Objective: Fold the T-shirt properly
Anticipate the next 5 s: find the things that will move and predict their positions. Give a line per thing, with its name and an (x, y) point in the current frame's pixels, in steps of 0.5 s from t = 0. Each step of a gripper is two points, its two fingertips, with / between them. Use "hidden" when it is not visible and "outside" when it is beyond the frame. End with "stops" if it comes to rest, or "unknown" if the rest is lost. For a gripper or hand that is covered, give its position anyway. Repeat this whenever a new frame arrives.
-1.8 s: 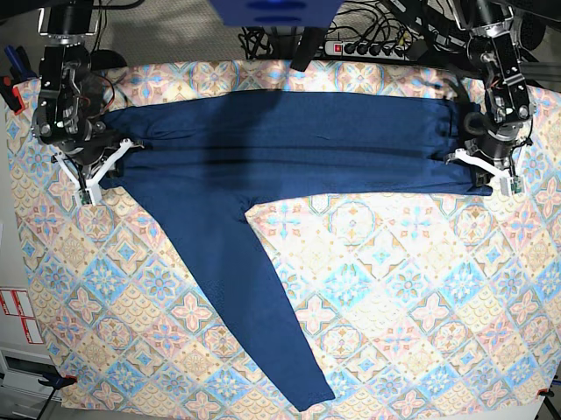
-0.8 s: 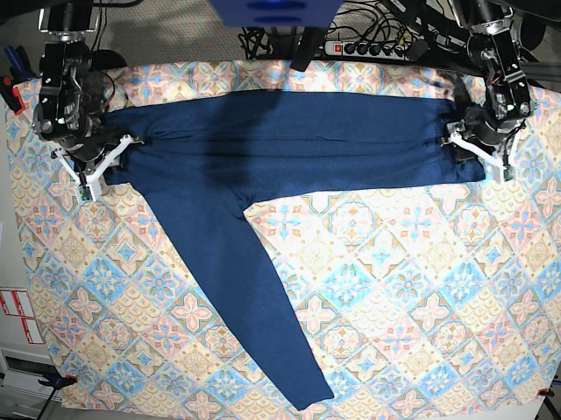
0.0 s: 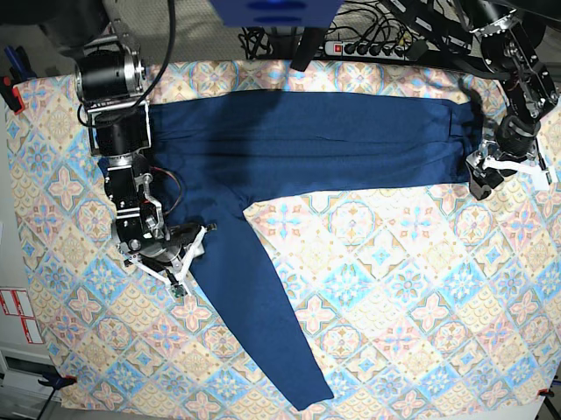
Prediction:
navy blue long-sleeve T-shirt: (274, 182) (274, 182) (274, 182) (274, 182) (274, 182) (273, 184) (273, 180) (274, 172) (275, 165) stops
robot's left gripper: (495, 175)/(470, 193) (490, 178)/(470, 192) (481, 179)/(460, 192) stops
robot's right gripper: (192, 243)/(175, 249) (191, 239)/(174, 244) (196, 236)/(178, 242) (200, 234)/(176, 242) (201, 231)/(177, 239) (191, 235)/(182, 238) (186, 217)/(185, 217) (202, 189)/(200, 189) (204, 121)/(203, 121) (204, 106)/(203, 107) (196, 112)/(182, 118)

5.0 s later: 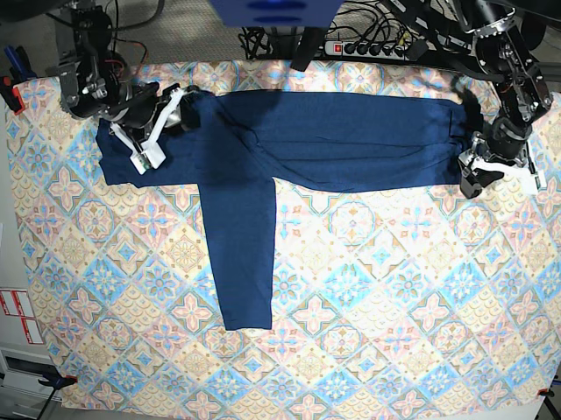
navy blue long-sleeve T-shirt: (275, 161) (275, 161) (275, 161) (275, 161) (276, 159) (279, 150) (281, 144) (283, 142) stops
robot's left gripper: (481, 178)/(461, 191) (481, 178)/(460, 191) (475, 173)/(455, 186) (476, 172)/(455, 185) (476, 173)/(456, 186) (476, 173)/(456, 186) (476, 173)/(456, 186) (477, 173)/(456, 186) (466, 176)/(445, 188) (484, 179)/(461, 191) (495, 154)/(471, 161)
robot's right gripper: (196, 112)/(182, 118) (212, 199)/(197, 201) (210, 243)/(194, 244) (218, 238)/(203, 238) (244, 232)/(239, 232) (279, 218)/(278, 218) (350, 173)/(349, 174) (407, 136)/(407, 138) (320, 206)/(305, 215) (259, 187)/(244, 193) (261, 198)/(246, 204)

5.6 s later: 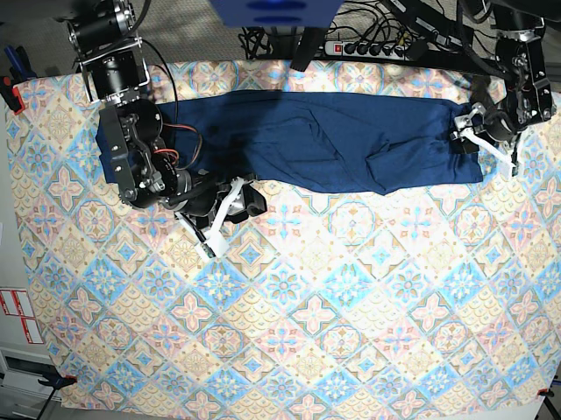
navy blue long-sleeve T-shirt: (288, 142) (288, 142) (288, 142) (289, 142) (288, 142) (287, 142) (290, 142) (296, 144) (271, 143) (261, 143) (259, 143)
robot's left gripper: (474, 138)/(449, 143) (458, 135)/(433, 139) (460, 134)/(435, 138) (502, 135)/(479, 143) (466, 139)/(442, 145) (436, 134)/(431, 135) (462, 152)/(460, 153) (457, 165)/(454, 165) (368, 145)/(365, 143) (328, 148)/(325, 146) (325, 142)/(311, 133)
robot's right gripper: (260, 195)/(245, 201) (260, 195)/(245, 201) (260, 195)/(245, 201) (260, 195)/(245, 202) (261, 194)/(246, 201) (261, 196)/(246, 202) (261, 194)/(245, 201) (251, 196)/(235, 203) (218, 214)/(202, 219) (213, 215)/(198, 219) (213, 215)/(197, 219)

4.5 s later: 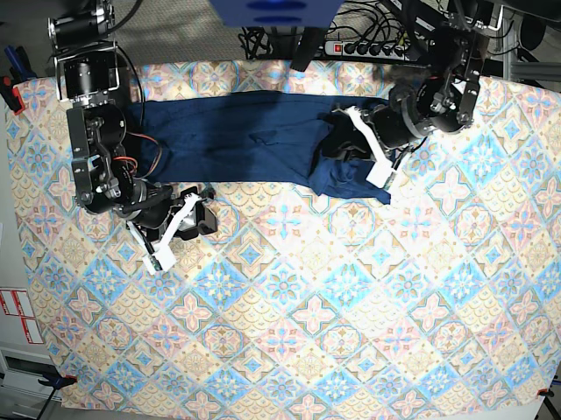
robot's left gripper: (328, 148)/(325, 146) (325, 142)/(311, 133) (358, 160)/(338, 151) (321, 168)/(307, 159) (340, 196)/(324, 189) (405, 179)/(388, 175) (417, 175)/(400, 171) (445, 171)/(429, 170) (446, 167)/(431, 167) (441, 148)/(426, 149) (441, 149)/(426, 150)
robot's right gripper: (213, 215)/(198, 219) (213, 215)/(197, 219) (213, 215)/(198, 219) (214, 216)/(198, 220) (214, 215)/(198, 220) (198, 199)/(182, 203) (137, 170)/(121, 173) (126, 159)/(109, 163) (119, 150)/(103, 153) (111, 150)/(95, 152) (122, 148)/(102, 151)

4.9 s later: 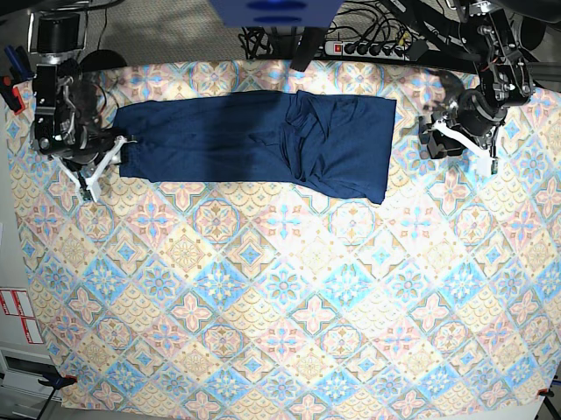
navy blue long-sleeve T-shirt: (259, 143) (259, 143) (259, 143) (265, 143) (271, 144) (275, 148) (276, 152) stops
robot's left gripper: (441, 149)/(427, 150) (441, 149)/(426, 150) (441, 149)/(426, 150) (441, 153)/(427, 154) (436, 158)/(421, 159) (437, 159)/(423, 159) (438, 168)/(424, 169) stops
robot's right gripper: (121, 148)/(104, 150) (136, 150)/(115, 151) (157, 144)/(137, 143) (173, 138)/(153, 138) (178, 133)/(170, 133) (180, 191)/(177, 190) (184, 169)/(164, 167) (162, 163)/(143, 161) (172, 168)/(152, 167) (169, 182)/(148, 182) (163, 178)/(135, 180)

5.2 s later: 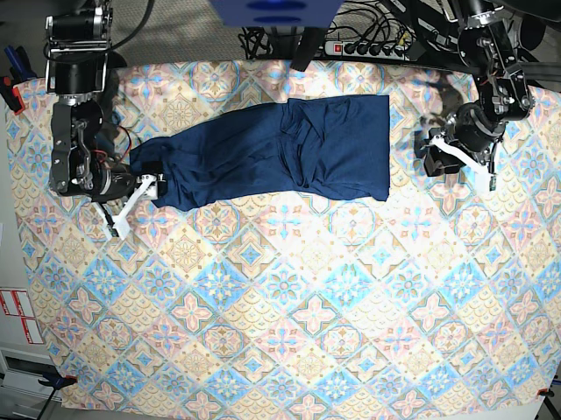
navy blue long-sleeve T-shirt: (273, 153) (273, 153) (273, 153) (281, 150) (270, 155) (265, 159) (282, 156) (300, 154) (311, 151) stops
robot's left gripper: (438, 167)/(424, 168) (438, 166)/(424, 167) (438, 166)/(424, 167) (438, 167)/(424, 168) (435, 168)/(420, 169) (428, 174)/(414, 175) (448, 171)/(434, 174) (447, 167)/(433, 170) (448, 165)/(434, 168) (446, 158)/(432, 161) (446, 159)/(432, 162)
robot's right gripper: (163, 177)/(135, 180) (163, 175)/(136, 174) (177, 170)/(150, 171) (199, 153)/(181, 153) (165, 165)/(161, 164) (165, 182)/(161, 181) (227, 167)/(223, 168) (291, 166)/(287, 168) (334, 148)/(331, 153) (340, 152)/(337, 157) (348, 156)/(339, 172)

